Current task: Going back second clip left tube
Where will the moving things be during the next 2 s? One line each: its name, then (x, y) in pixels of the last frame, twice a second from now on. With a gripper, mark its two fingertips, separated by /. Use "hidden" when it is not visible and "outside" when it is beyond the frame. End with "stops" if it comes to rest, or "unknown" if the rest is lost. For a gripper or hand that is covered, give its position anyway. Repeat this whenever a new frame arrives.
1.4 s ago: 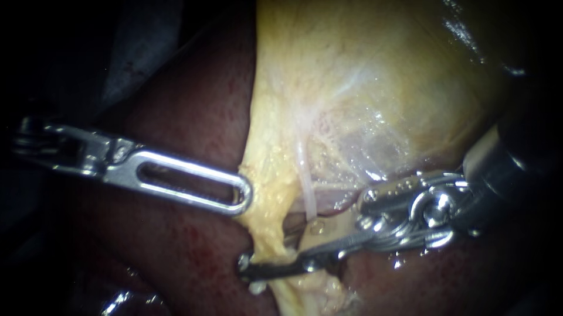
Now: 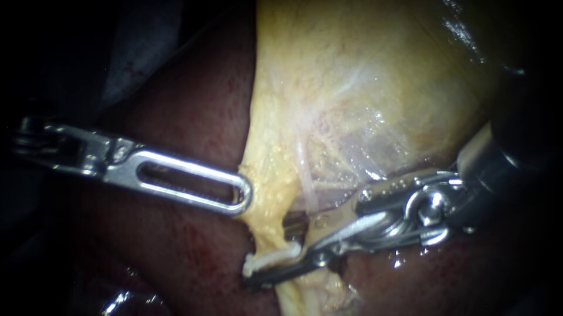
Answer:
white surgical clip: (272, 260) (272, 260) (272, 260) (272, 260) (289, 258)
yellowish cystic duct: (271, 235) (271, 235) (271, 235) (271, 235) (292, 231)
left gripper: (252, 195)/(246, 197) (252, 194)/(246, 197) (251, 194)/(246, 196) (251, 192)/(246, 195) (283, 188)/(278, 191)
right gripper: (246, 284)/(254, 231) (278, 271)/(284, 219) (332, 251)/(333, 201) (409, 208)/(405, 153) (422, 200)/(416, 144)

